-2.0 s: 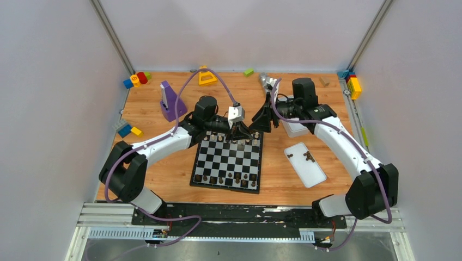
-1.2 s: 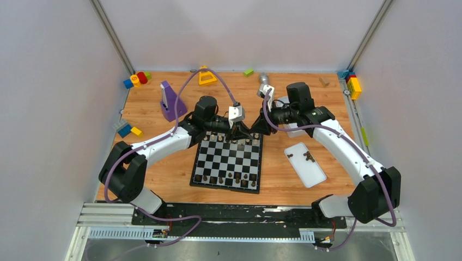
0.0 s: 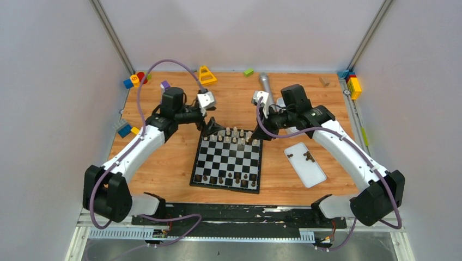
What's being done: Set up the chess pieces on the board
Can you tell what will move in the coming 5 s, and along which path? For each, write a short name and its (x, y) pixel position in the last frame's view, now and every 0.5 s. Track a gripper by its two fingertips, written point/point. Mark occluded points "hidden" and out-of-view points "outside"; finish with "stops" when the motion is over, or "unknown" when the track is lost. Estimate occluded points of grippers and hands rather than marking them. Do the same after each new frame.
robot's left gripper: (217, 110)/(224, 128) (184, 98)/(198, 112) (181, 100)/(197, 113) stops
robot's right gripper: (252, 137)/(253, 134) (230, 168)/(230, 165) (226, 175)/(225, 172) (228, 178)/(227, 175) (228, 178)/(228, 175) (228, 179)/(228, 176) (228, 180)/(228, 176) (228, 180)/(228, 177) (228, 180)/(227, 177) (227, 180)/(227, 177) (227, 180)/(227, 171)

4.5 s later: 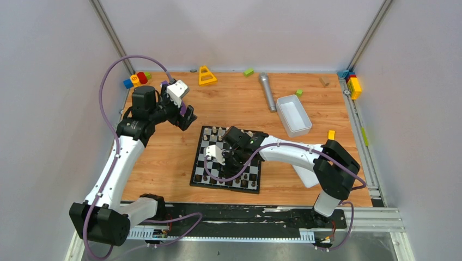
robot's right gripper: (227, 180)/(227, 177) (227, 180)/(227, 171) (247, 156)/(250, 144) (300, 151)/(308, 146) (309, 158)/(315, 155) (309, 160)/(313, 158) (309, 160)/(312, 159) (309, 155)/(314, 153) (307, 160)/(311, 157) stops

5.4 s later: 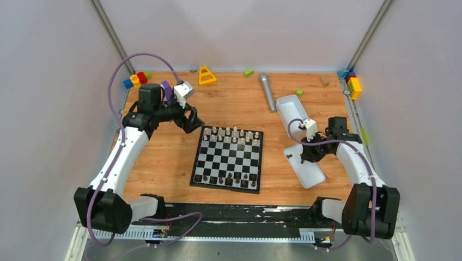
dark chess pawn: hidden hidden (246, 143) (246, 144) (246, 144) (248, 141) (248, 133) (245, 125) stops
robot's left gripper: (192, 109)/(204, 123) (219, 116)/(223, 133) (246, 131)/(242, 147) (249, 139)/(246, 148) (249, 143)/(248, 147) (249, 142)/(248, 145) (243, 126)/(243, 128) (245, 123)/(246, 125) stops
robot's right gripper: (302, 158)/(303, 156) (269, 146)/(269, 144) (249, 144)/(249, 142) (249, 145)/(249, 145) (249, 146)/(249, 145) (250, 145)/(250, 143) (252, 130)/(253, 126) (249, 122)/(251, 119) (248, 123)/(249, 121) stops

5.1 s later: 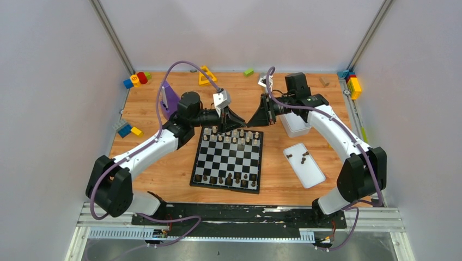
dark chess pawn: (246, 125) hidden hidden hidden hidden hidden hidden hidden hidden (206, 177) (206, 177)
robot's left gripper: (246, 123)/(246, 125) (231, 120)/(235, 137) (180, 101)/(195, 114) (133, 105)/(154, 106) (128, 106)/(149, 107) (130, 106)/(151, 107) (131, 107)/(151, 108) (131, 107)/(152, 109) (131, 108)/(152, 109) (135, 108)/(154, 110) (154, 109)/(169, 115)
robot's right gripper: (248, 124)/(248, 123) (251, 129)/(252, 128) (241, 152)/(242, 150) (225, 163)/(225, 160) (227, 168)/(227, 166) (226, 171)/(226, 168) (226, 172)/(226, 169) (226, 172)/(225, 170) (226, 174)/(225, 168) (221, 164)/(222, 157) (268, 144)/(272, 139)

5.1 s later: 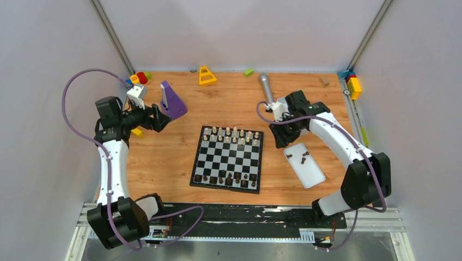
dark chess pawn: (303, 160) (303, 160) (303, 160) (303, 161) (302, 162) (302, 162) (278, 153) (249, 142) (246, 143) stops
robot's left gripper: (157, 111)/(172, 117) (159, 111)/(174, 118) (159, 110)/(174, 118) (160, 111)/(174, 118) (160, 110)/(175, 118) (160, 110)/(175, 118) (185, 116)/(194, 131) (228, 118)/(228, 138) (246, 130)/(243, 145) (247, 138)/(244, 147) (247, 137)/(245, 146)
robot's right gripper: (277, 147)/(282, 142) (299, 156)/(305, 154) (302, 161)/(306, 160) (302, 162)/(304, 161) (301, 164)/(304, 162) (303, 163)/(304, 162) (288, 155)/(290, 154) (251, 139)/(251, 137) (246, 142)/(246, 141) stops

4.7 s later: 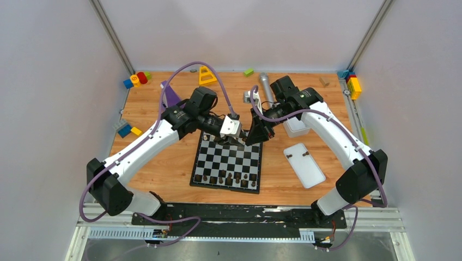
dark chess pawn: (244, 143) (244, 145) (244, 145) (243, 145) (242, 146) (237, 130) (234, 117) (235, 116) (236, 116) hidden hidden
robot's left gripper: (247, 138)/(244, 147) (247, 139)/(245, 145) (246, 141)/(245, 144) (244, 143)/(243, 146) (242, 143)/(241, 146) (231, 122)/(232, 125) (234, 115)/(235, 117) (236, 112)/(236, 113) (235, 112)/(236, 114) (235, 112)/(236, 114) (212, 105)/(219, 119)
robot's right gripper: (247, 144)/(246, 142) (246, 146)/(246, 144) (246, 146)/(246, 144) (245, 147)/(245, 145) (247, 145)/(247, 141) (252, 129)/(254, 123) (245, 116)/(248, 108) (240, 117)/(242, 111) (237, 116)/(238, 113) (237, 115)/(238, 114) (241, 124)/(242, 122)

